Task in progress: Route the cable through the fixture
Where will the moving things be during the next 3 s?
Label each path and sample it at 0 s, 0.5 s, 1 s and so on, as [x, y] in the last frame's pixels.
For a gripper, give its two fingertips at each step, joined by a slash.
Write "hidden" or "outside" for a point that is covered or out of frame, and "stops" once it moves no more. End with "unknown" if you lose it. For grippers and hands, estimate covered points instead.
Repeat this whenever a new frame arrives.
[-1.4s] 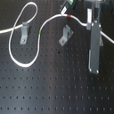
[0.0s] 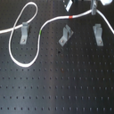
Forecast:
robot gripper: [94, 14]/[94, 11] [94, 17]/[93, 13] [93, 19]/[93, 15] [93, 21]/[93, 18] [91, 25]/[91, 22] [89, 29]/[89, 26] [88, 32]/[88, 28]

